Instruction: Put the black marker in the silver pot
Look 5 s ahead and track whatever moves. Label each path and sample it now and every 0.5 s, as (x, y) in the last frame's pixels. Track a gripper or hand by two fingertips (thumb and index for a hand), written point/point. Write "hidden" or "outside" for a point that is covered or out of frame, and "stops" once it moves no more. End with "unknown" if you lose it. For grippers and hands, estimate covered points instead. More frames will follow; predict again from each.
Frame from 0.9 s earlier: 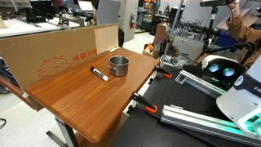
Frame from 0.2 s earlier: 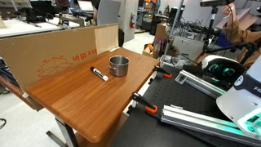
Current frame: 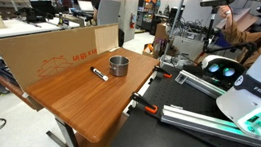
human hand: (224, 10)/(219, 10) (218, 20)/(213, 20) (208, 33)/(203, 33) outside outside outside outside outside outside outside outside
gripper: outside outside outside (108, 7)/outside (100, 25)/(77, 23) (102, 42)/(84, 46) (104, 53)/(89, 60) (108, 62)/(94, 71) (106, 68)/(95, 76) (103, 69)/(99, 72) (100, 70)/(96, 72)

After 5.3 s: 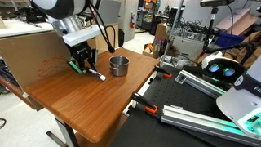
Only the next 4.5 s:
black and white marker: (95, 73) (96, 64) (97, 55) (100, 50) (110, 50) (117, 55) (119, 59) (117, 61) stops
human hand: outside outside outside (219, 46)/(214, 47) outside outside outside outside (224, 42)/(220, 43) (226, 36)/(221, 37)
gripper: (95, 71)/(91, 74) (81, 66)/(76, 69) (85, 52)/(80, 54) (99, 45)/(95, 46) (110, 46)/(106, 47) (114, 51)/(111, 53) (119, 54)/(114, 56) (122, 51)/(110, 57) (120, 47)/(106, 53) (133, 33)/(119, 39)

